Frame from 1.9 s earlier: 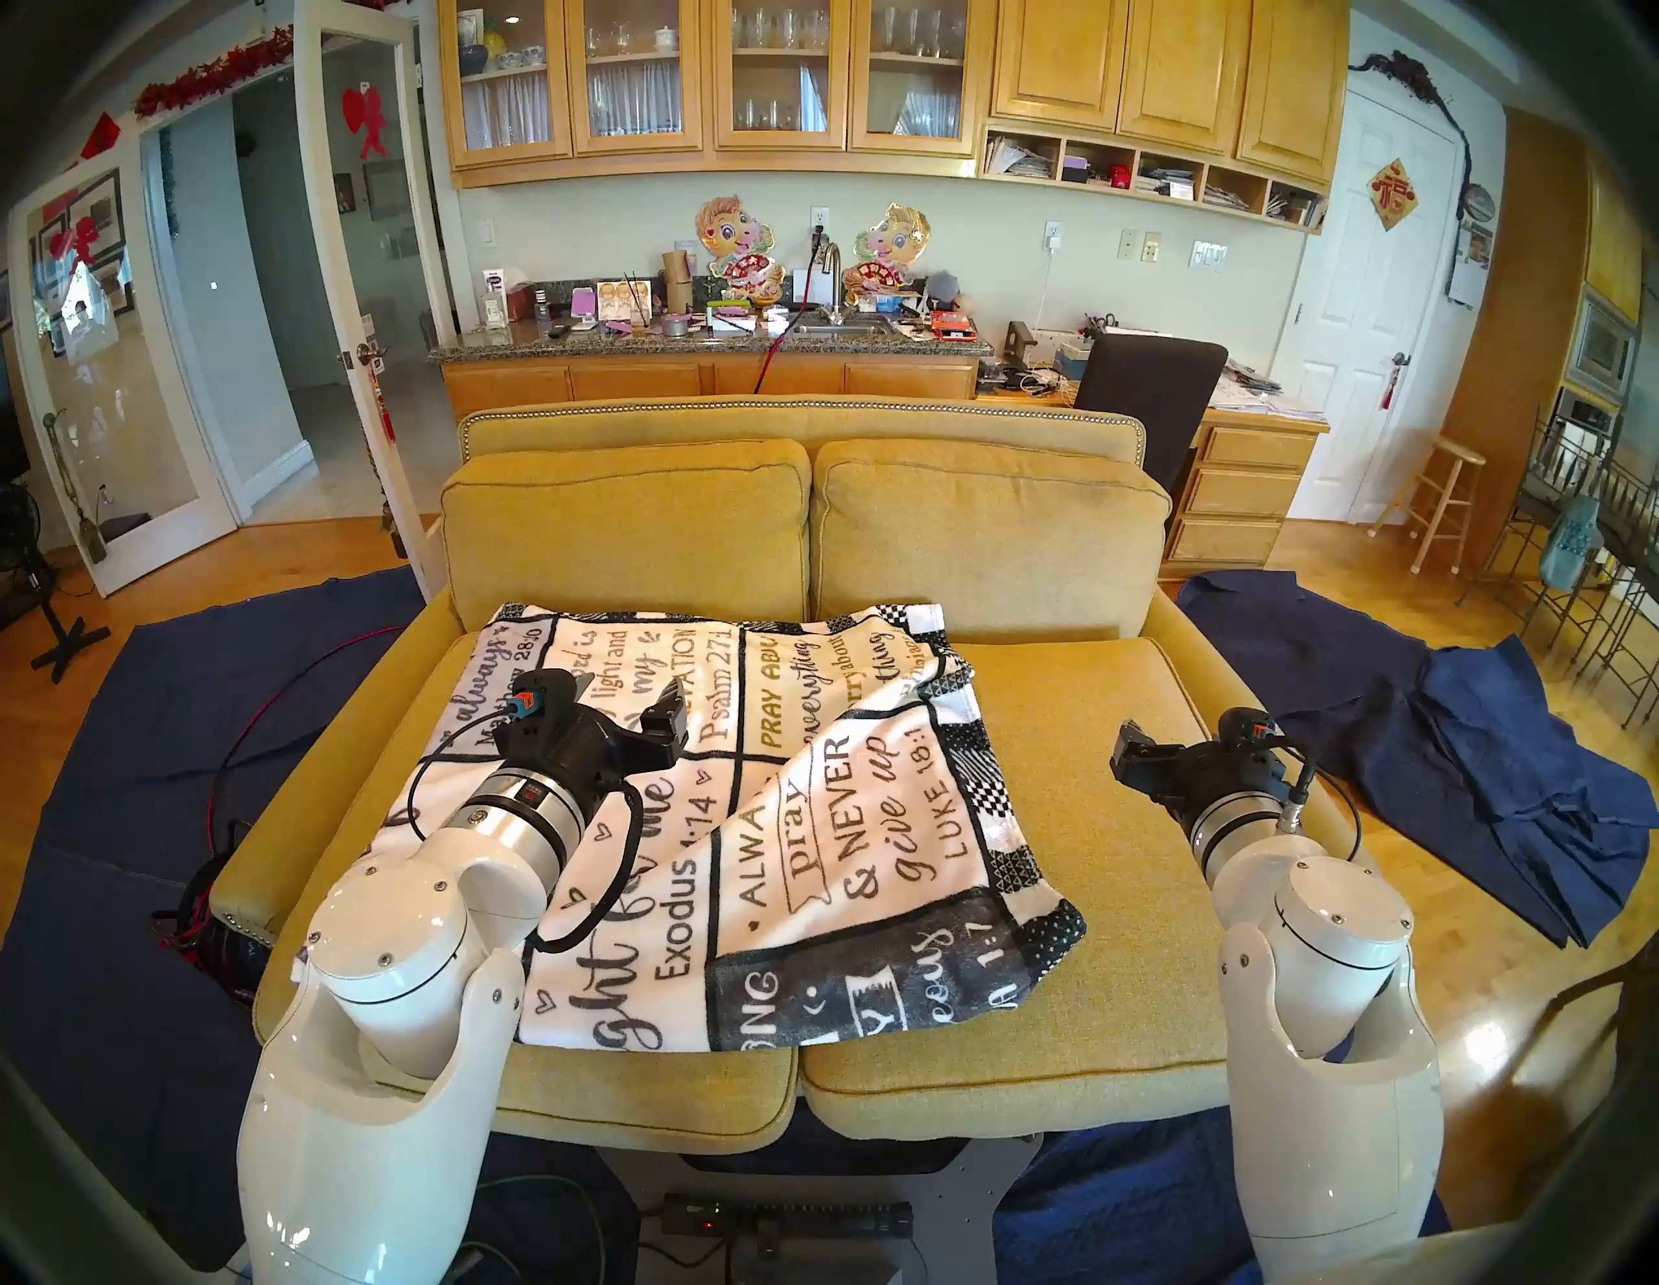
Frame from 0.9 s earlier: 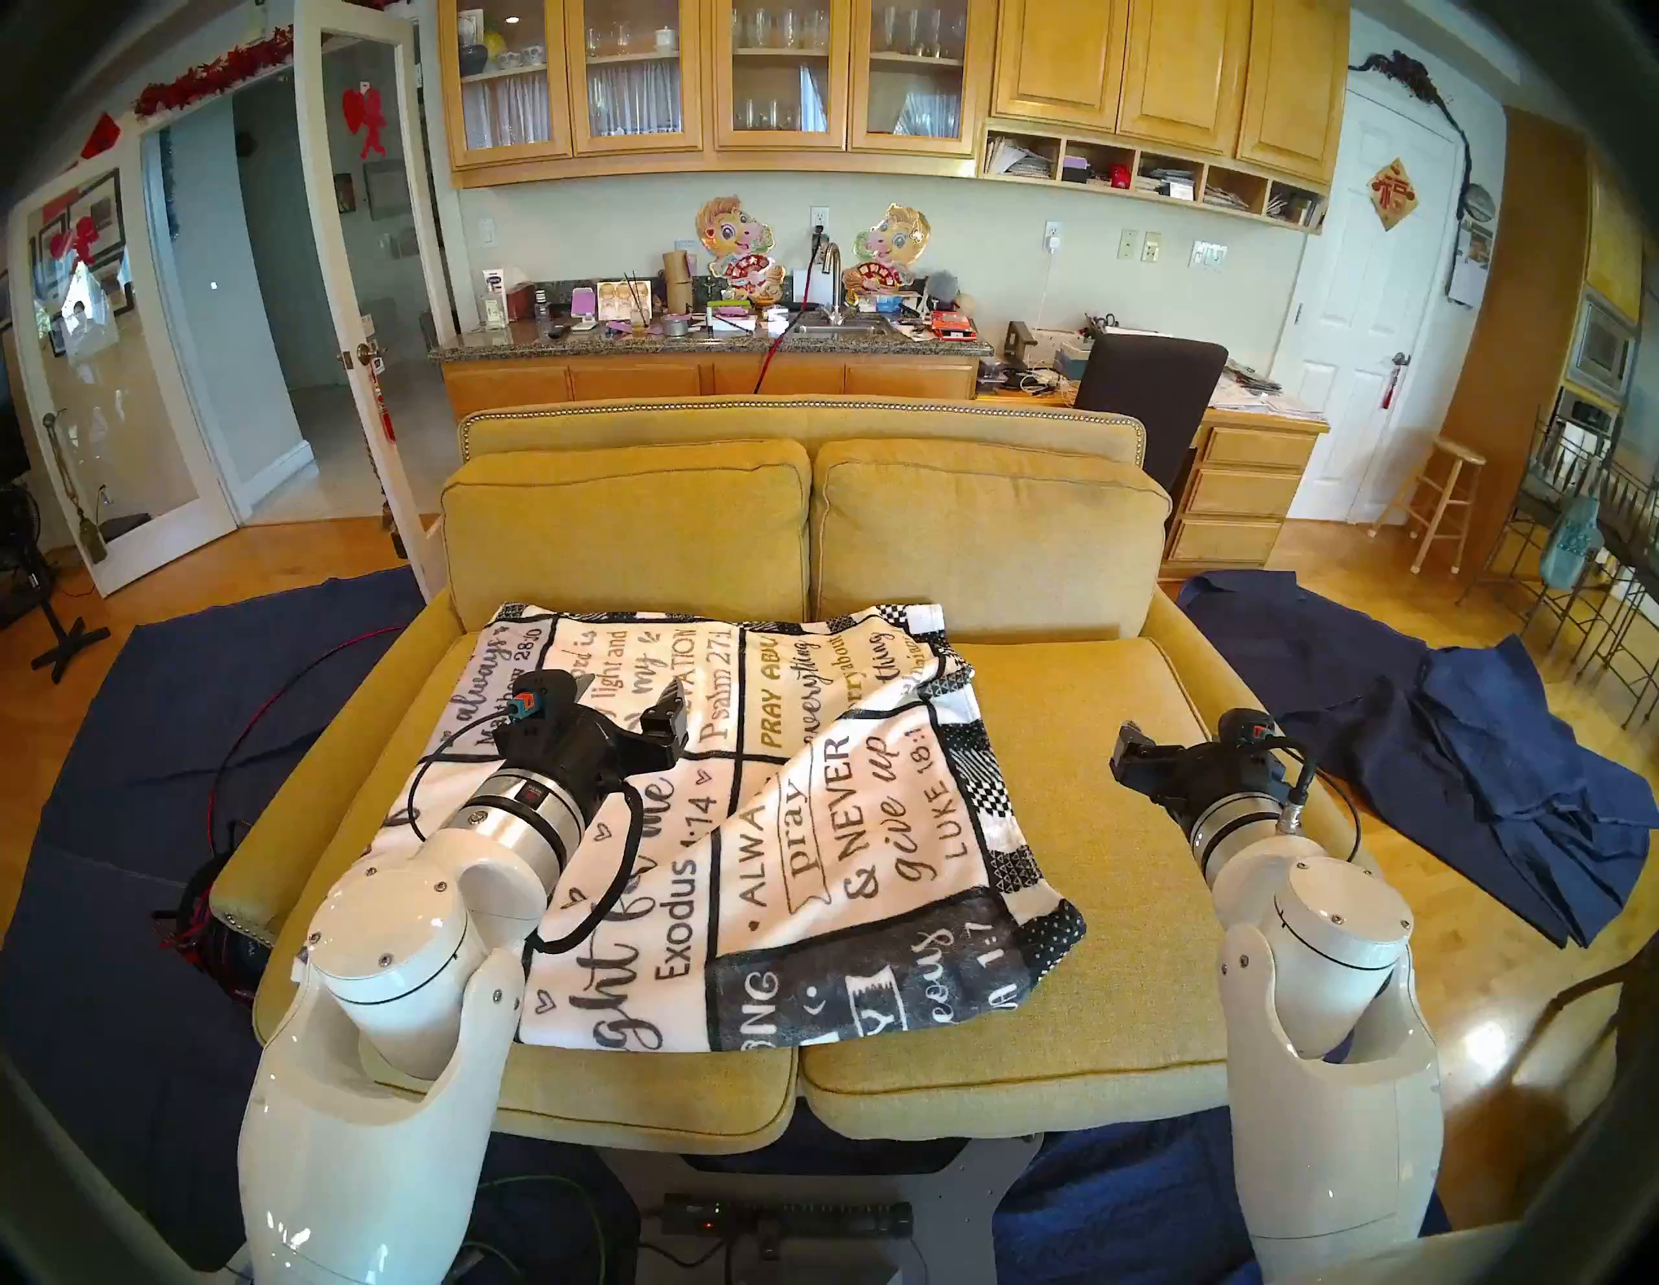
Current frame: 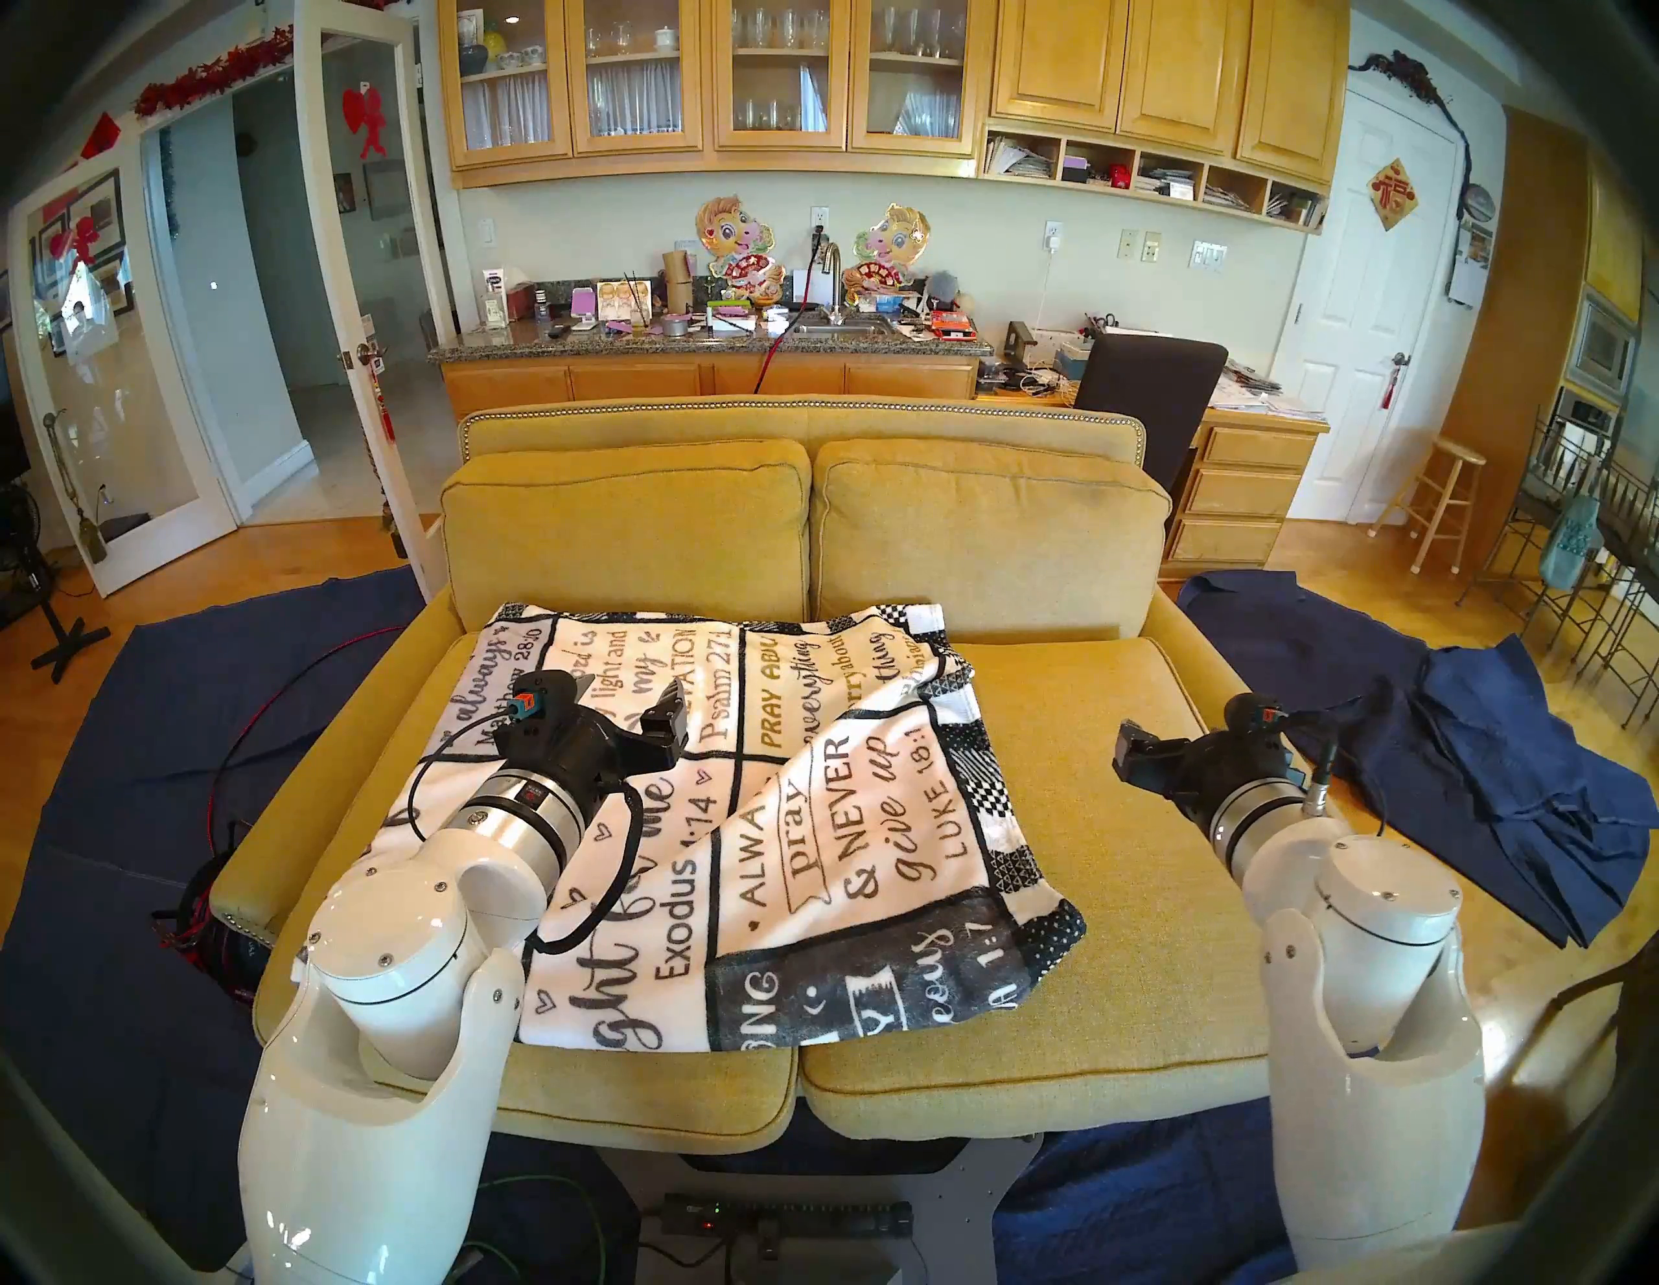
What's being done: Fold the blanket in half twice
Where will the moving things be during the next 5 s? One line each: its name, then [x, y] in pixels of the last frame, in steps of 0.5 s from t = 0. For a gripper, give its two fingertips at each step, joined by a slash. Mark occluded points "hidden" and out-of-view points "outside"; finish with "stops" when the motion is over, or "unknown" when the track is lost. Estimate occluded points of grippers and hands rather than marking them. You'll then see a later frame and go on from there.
robot's right gripper: [1231, 749]/[1147, 741] [1195, 790]/[1124, 786] [1125, 823]/[1062, 823] [1084, 838]/[1023, 843] [1070, 845]/[1011, 852] [1070, 848]/[1015, 851] [1062, 845]/[1012, 848] [1061, 849]/[1010, 850] [1040, 850]/[991, 851] stops

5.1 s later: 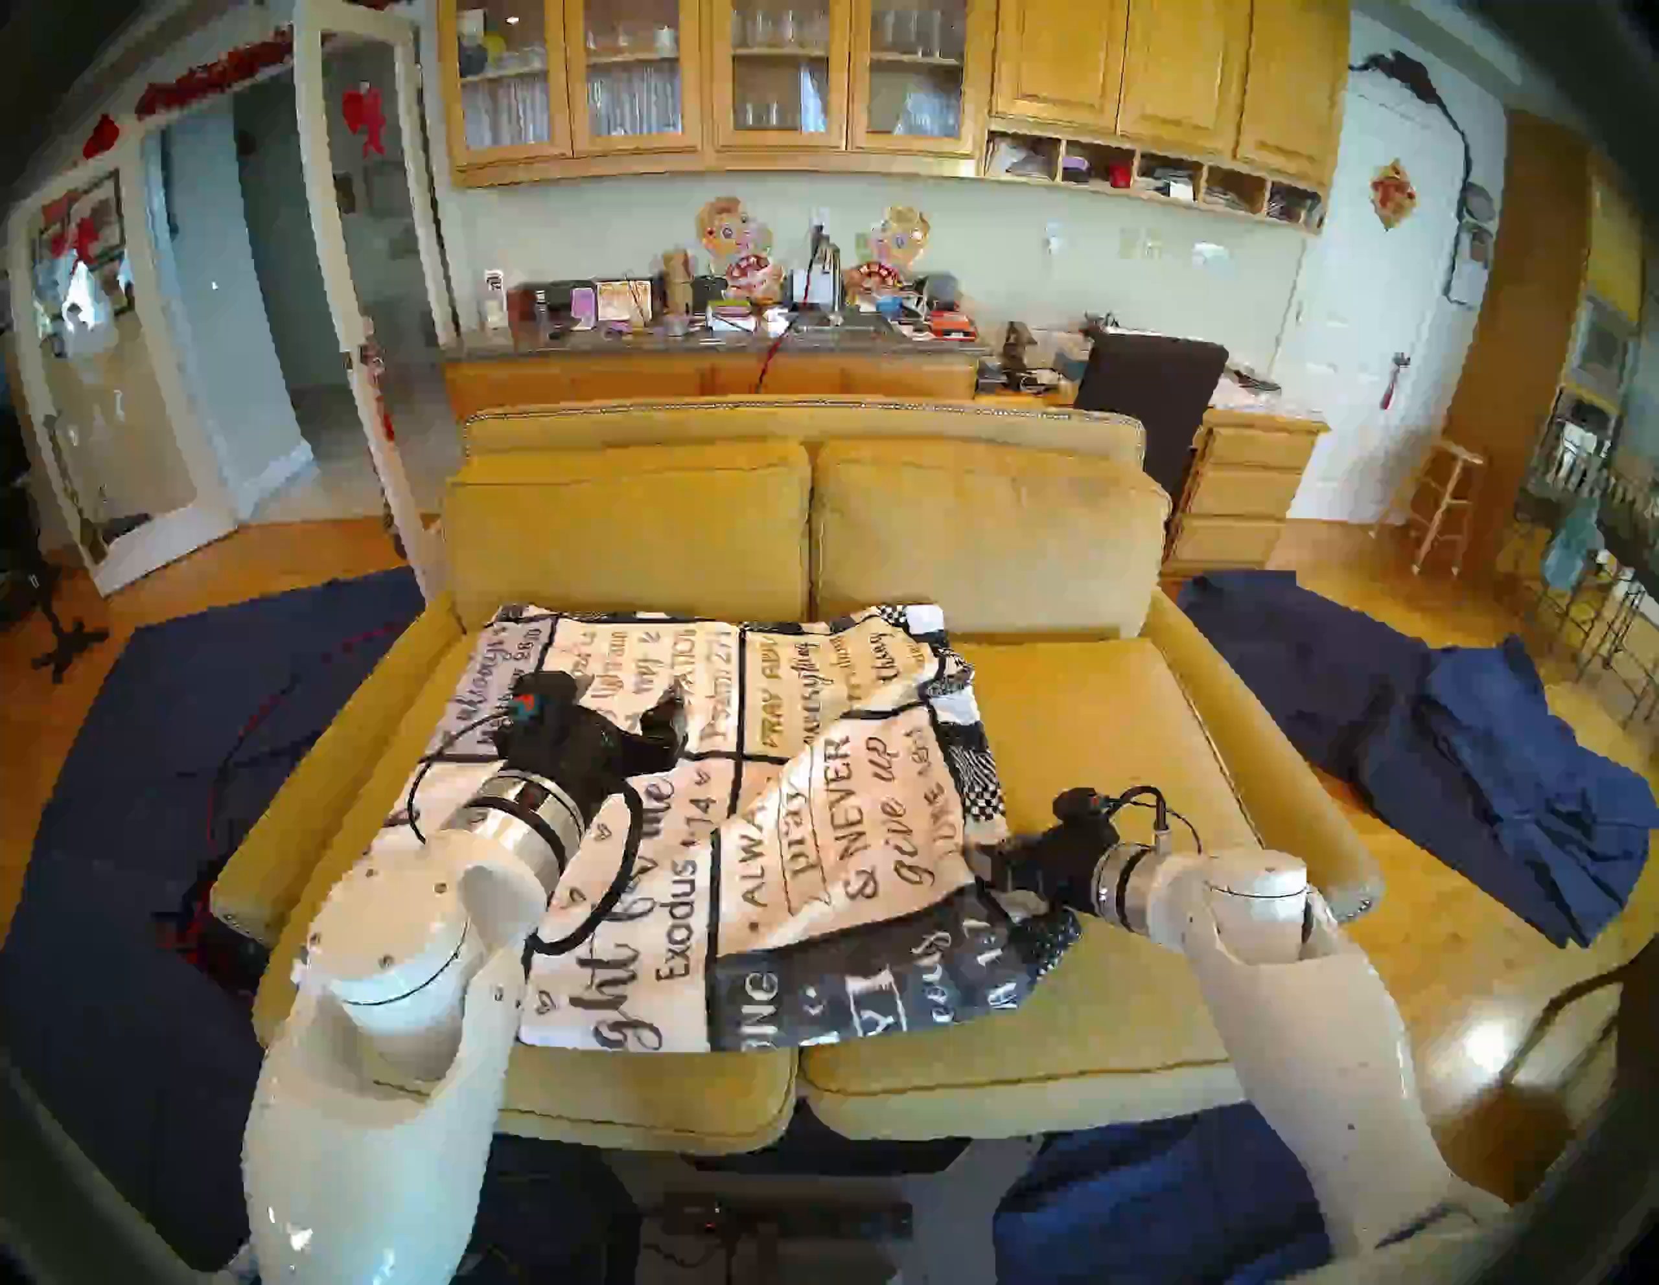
robot's right gripper: [1038, 849]/[985, 859] [1034, 851]/[984, 861] [1007, 867]/[987, 871] [999, 869]/[997, 870] [1009, 873]/[1007, 873] [1025, 870]/[1024, 870] [1065, 864]/[1064, 864] [1081, 870]/[1079, 871] [1105, 874]/[1054, 880] [1149, 880]/[1098, 887] [1161, 939]/[1111, 943]

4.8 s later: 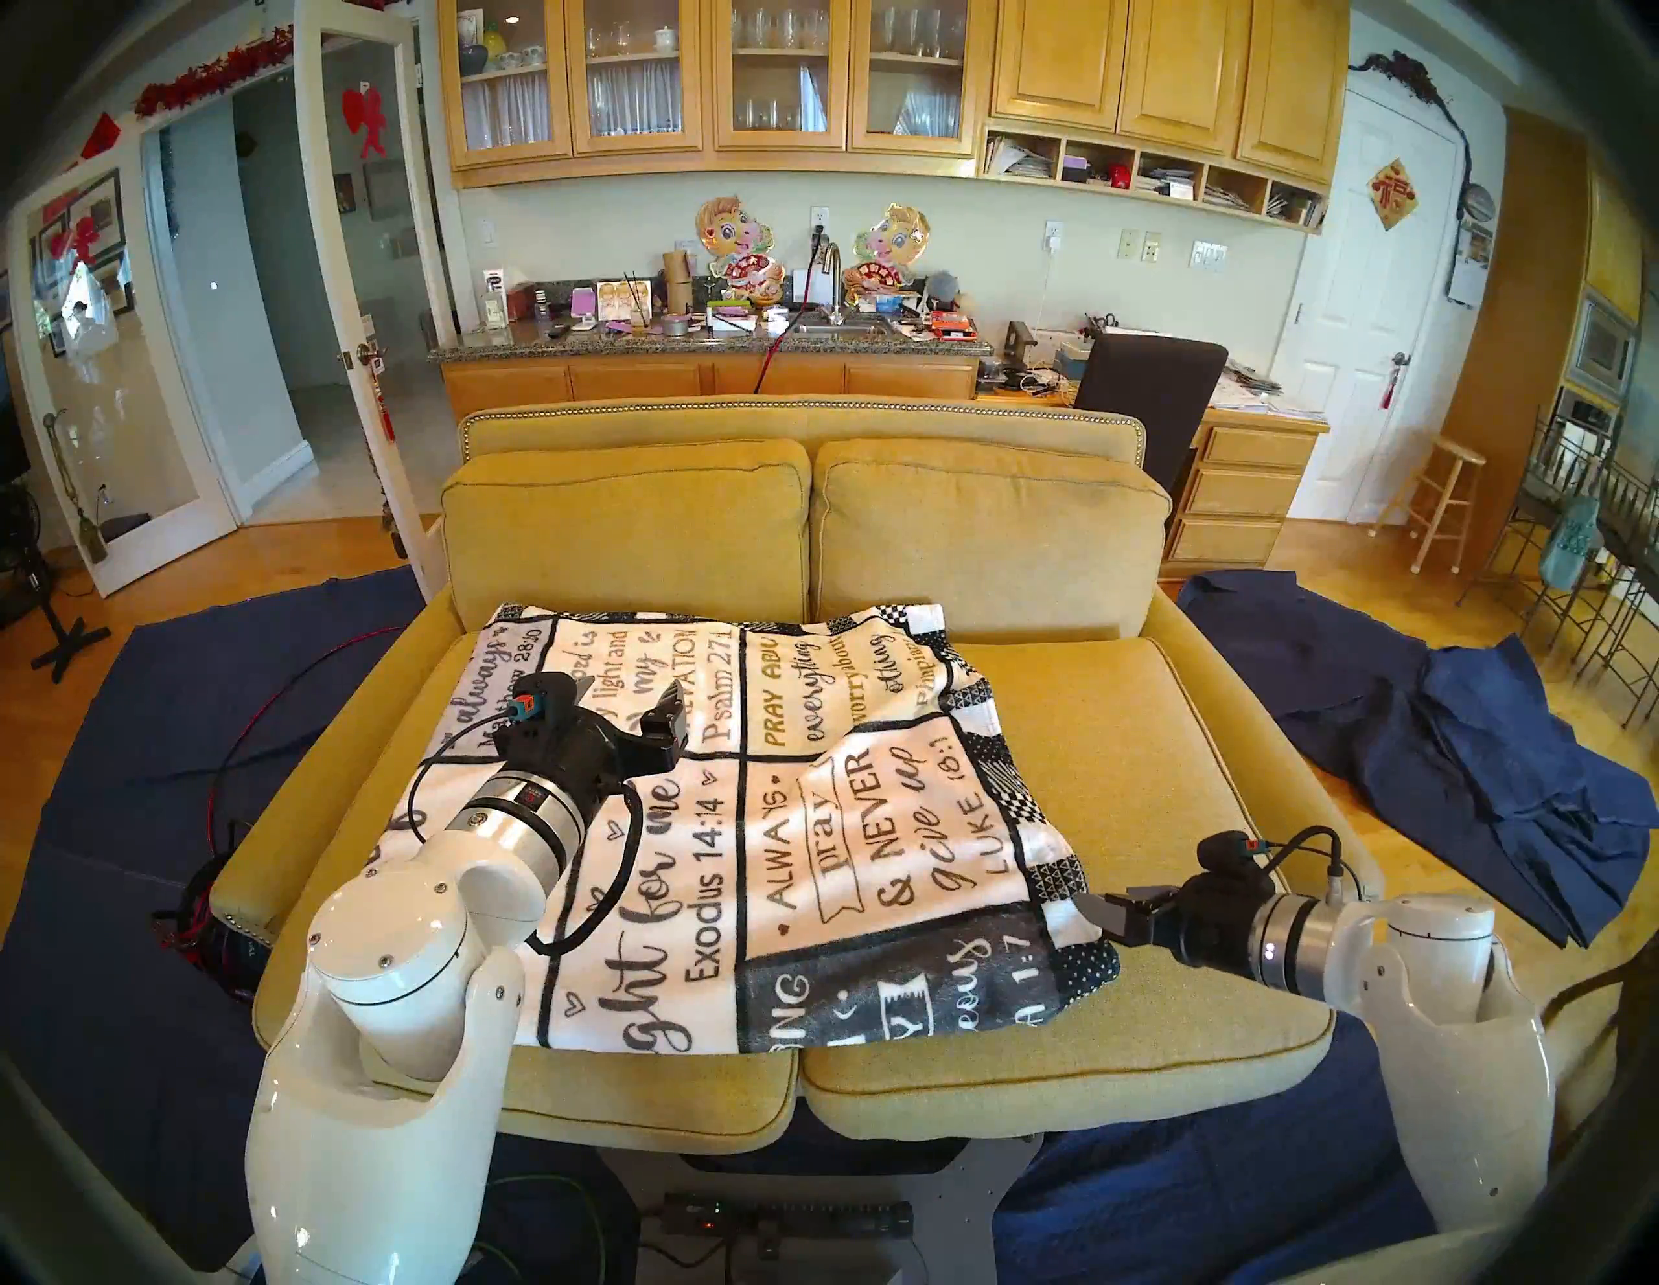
robot's right gripper: [1158, 911]/[1108, 918] [1190, 984]/[1139, 985] [1234, 1068]/[1188, 1072] [1172, 1042]/[1129, 1049] [1150, 1007]/[1109, 1003] [1115, 989]/[1078, 982] [1090, 984]/[1053, 976] [1065, 959]/[1025, 951] [1050, 947]/[1006, 939] [1037, 935]/[993, 926] [1026, 904]/[1021, 904]

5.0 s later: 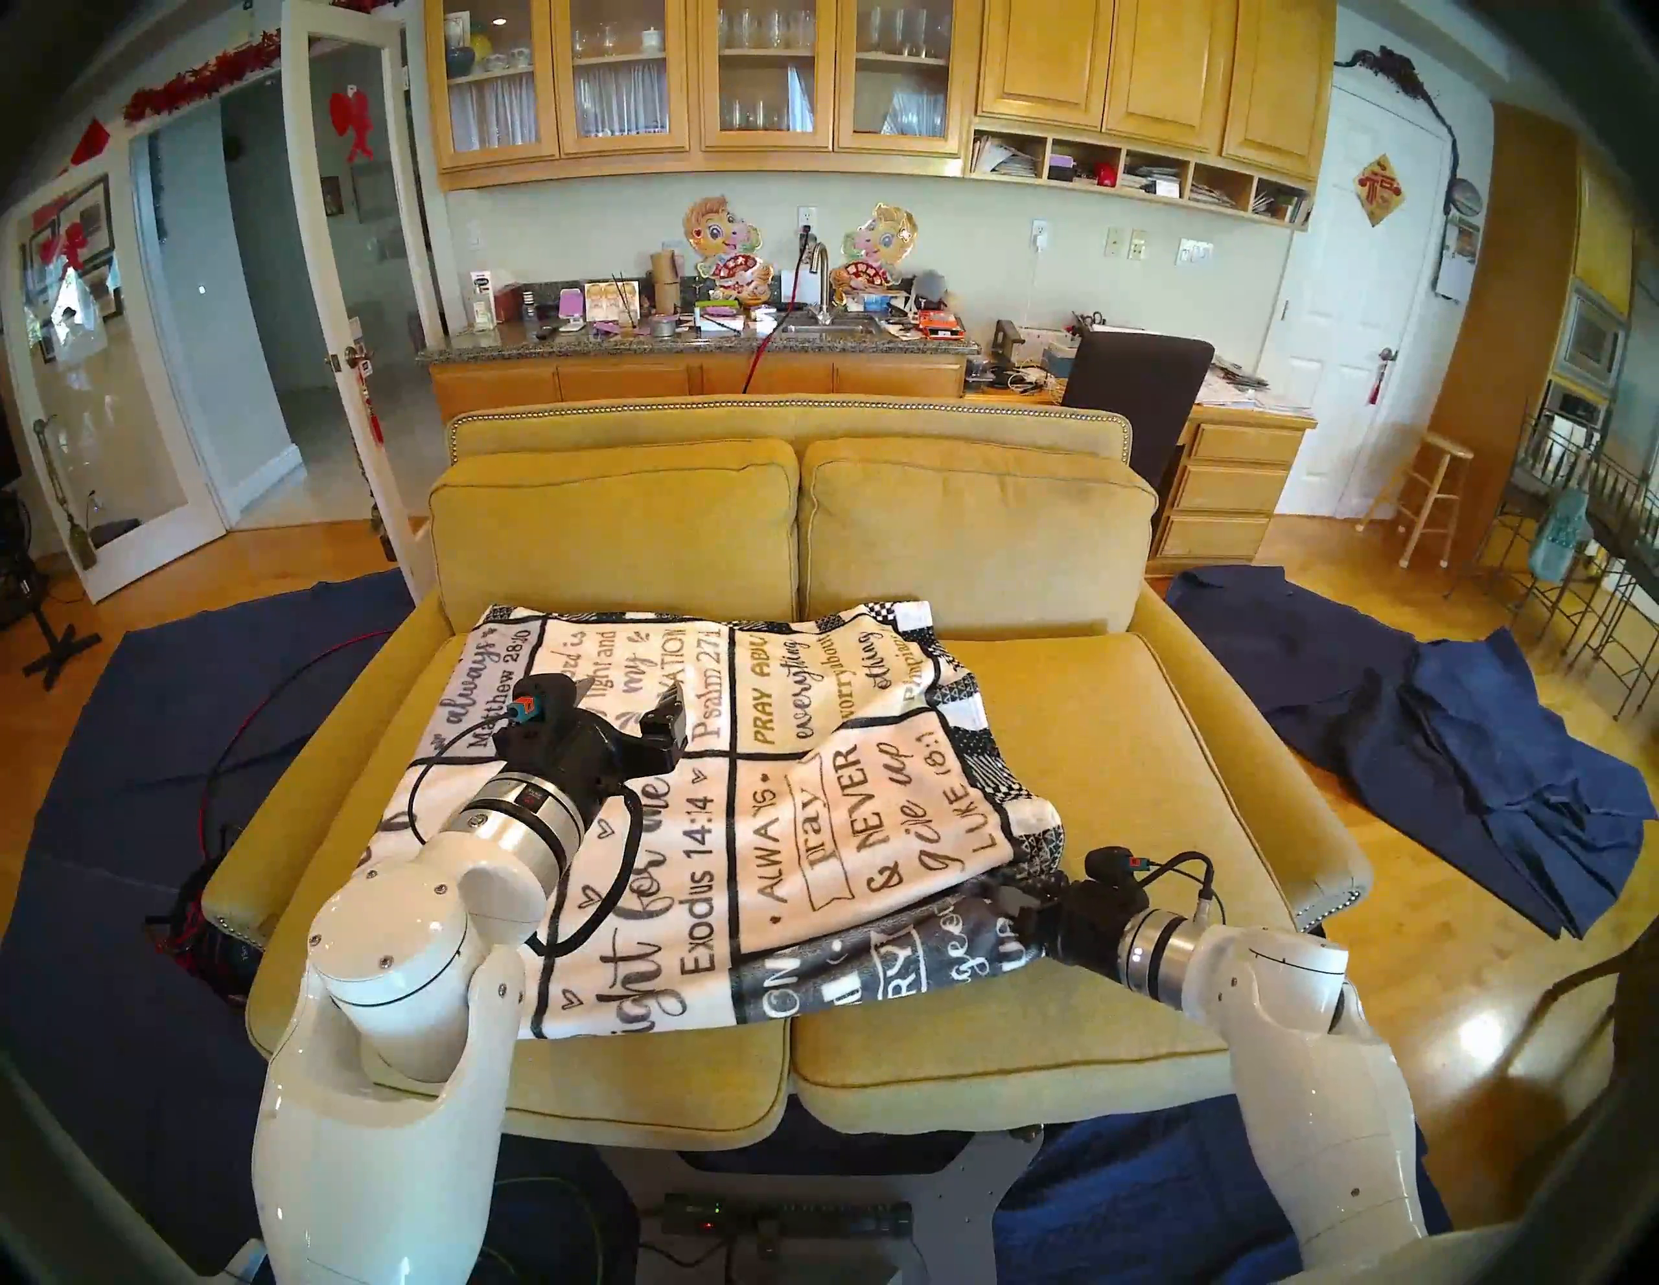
black and white printed blanket: [721, 821] [734, 821] [751, 820] [766, 820] [777, 822] [794, 832] [821, 852] [832, 865] [820, 868] stops
robot's right gripper: [1026, 904]/[1021, 904] [1078, 908]/[1073, 908] [1137, 915]/[1132, 914] [1178, 920]/[1173, 919] [1183, 928]/[1178, 927] [1227, 932]/[1221, 931] [1290, 951]/[1284, 951] [1294, 962]/[1289, 962] [1196, 956]/[1191, 957] [1180, 950]/[1174, 952] [1247, 908]/[1189, 926]

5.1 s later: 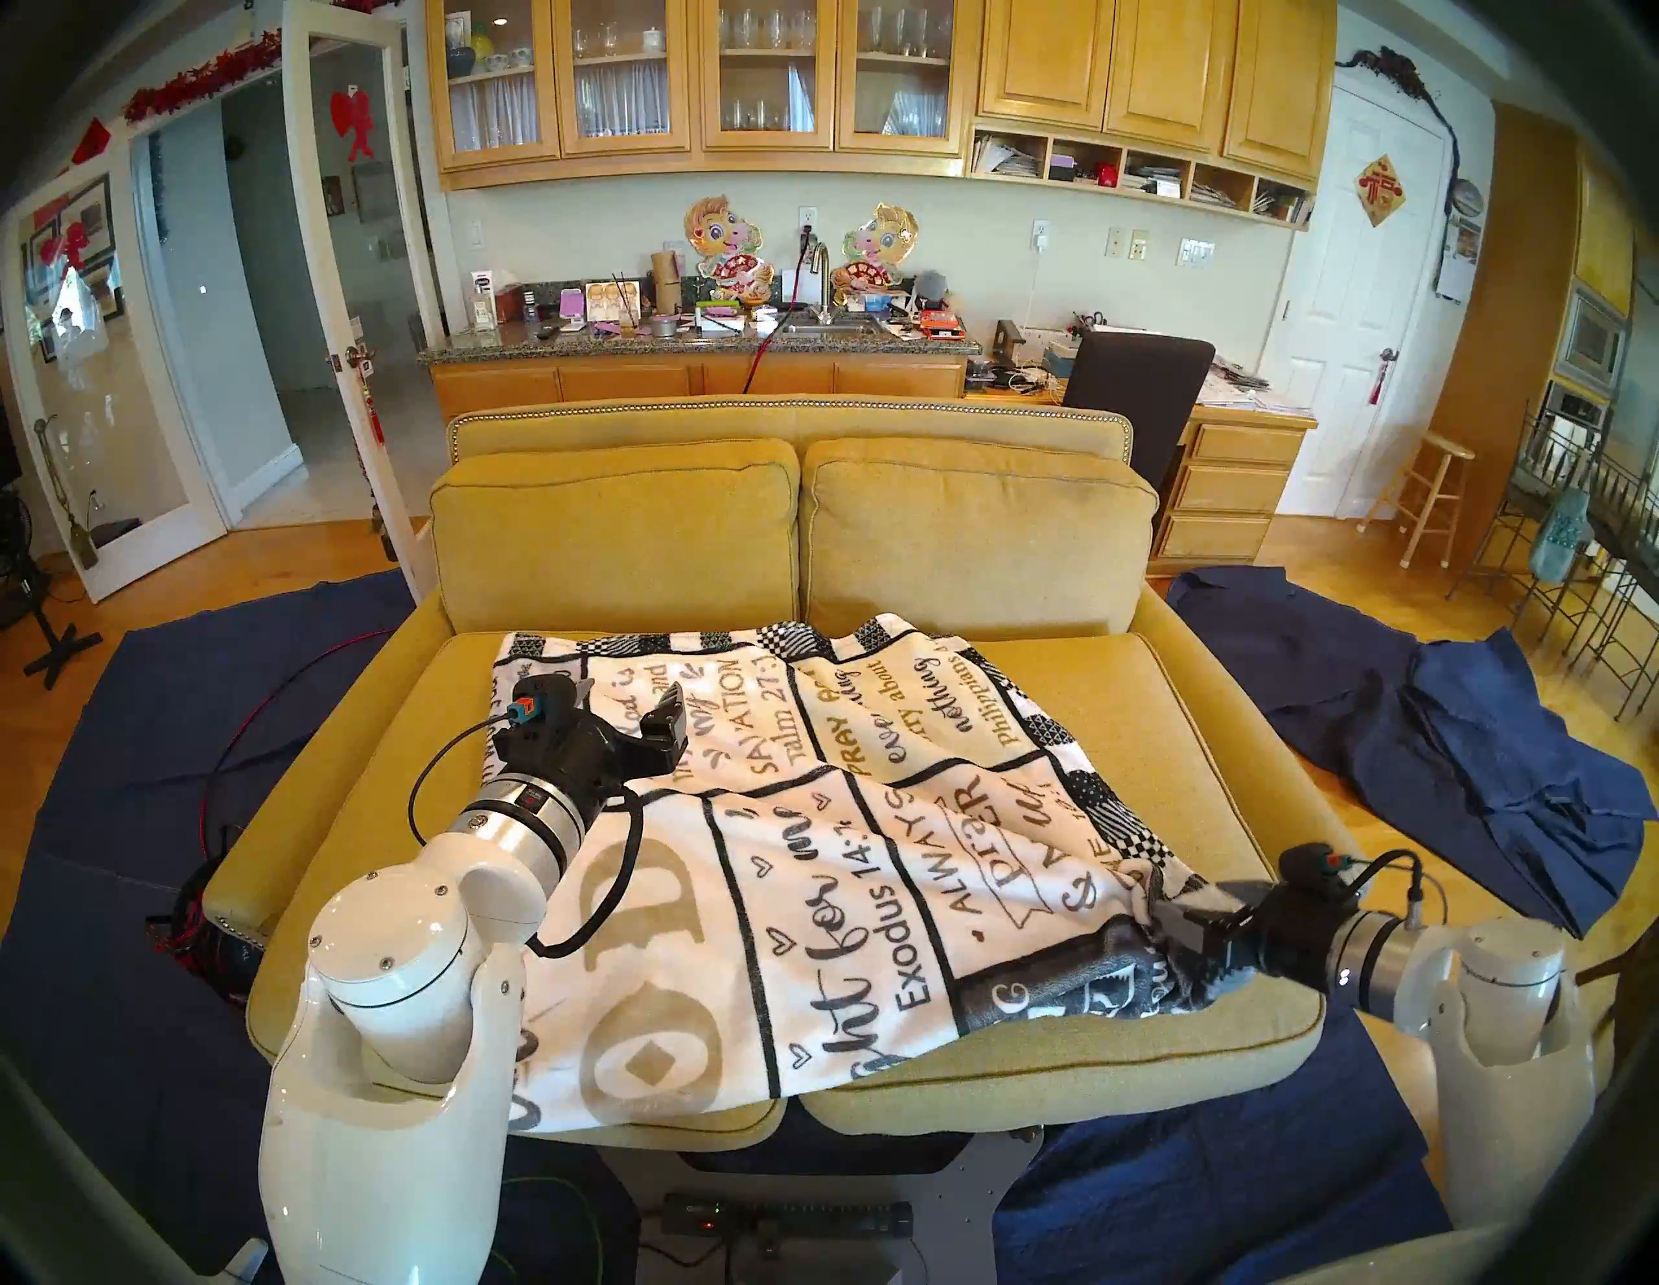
robot's right gripper: [1260, 885]/[1201, 905] [1229, 848]/[1173, 872] [1196, 863]/[1145, 883] [1178, 840]/[1129, 859] [1169, 812]/[1120, 827] [1174, 790]/[1124, 801] [1178, 768]/[1128, 776] [1168, 759]/[1119, 762] [1160, 769]/[1113, 765] [1136, 790]/[1092, 783] [1130, 790]/[1089, 782]

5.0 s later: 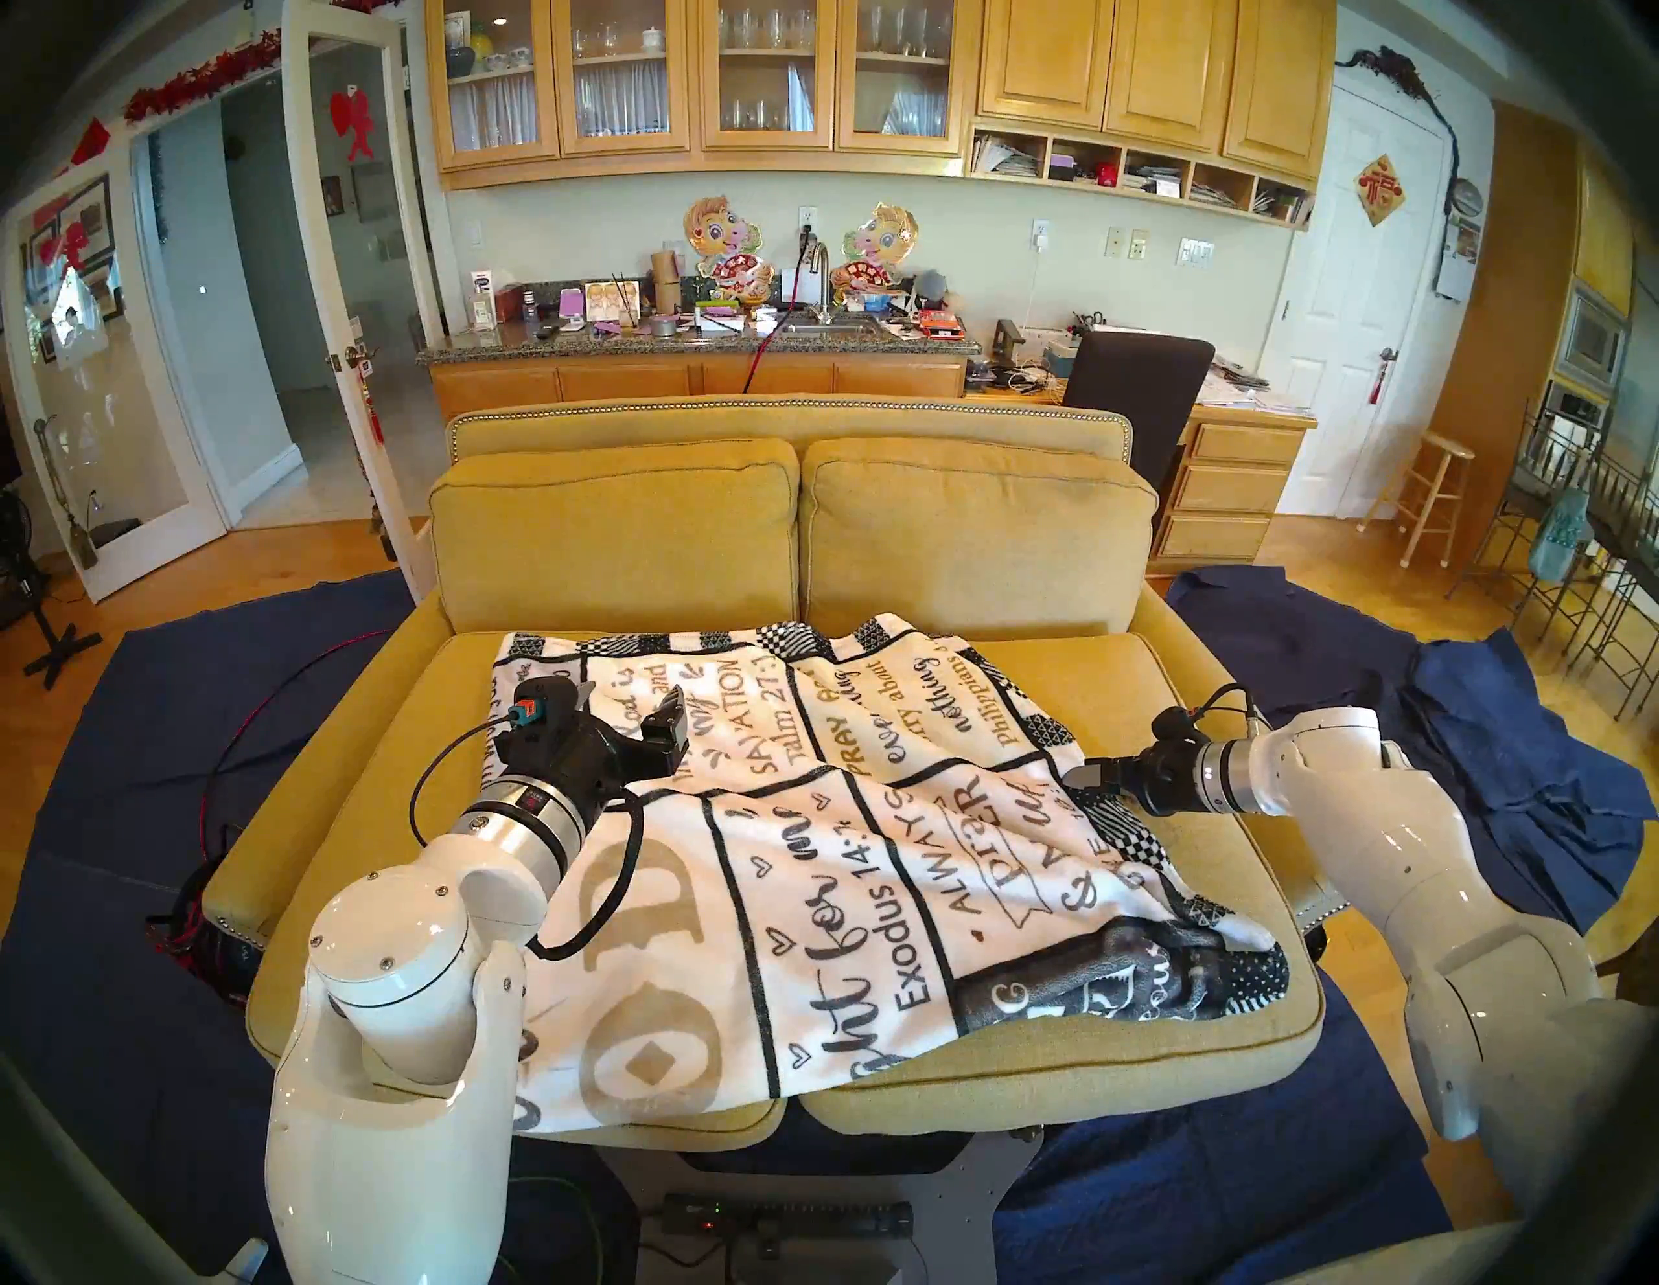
robot's left gripper: [573, 703]/[658, 709] [573, 703]/[658, 709] [573, 703]/[658, 708] [573, 703]/[659, 708] [573, 703]/[659, 708] [573, 702]/[658, 708] [573, 702]/[658, 708] [533, 758]/[617, 764] [413, 803]/[494, 796] [313, 792]/[384, 773] [330, 811]/[388, 783]
robot's right gripper: [1130, 790]/[1089, 782] [1086, 782]/[1051, 774] [1044, 805]/[1015, 795] [1032, 804]/[1004, 794] [1008, 803]/[997, 800] stops

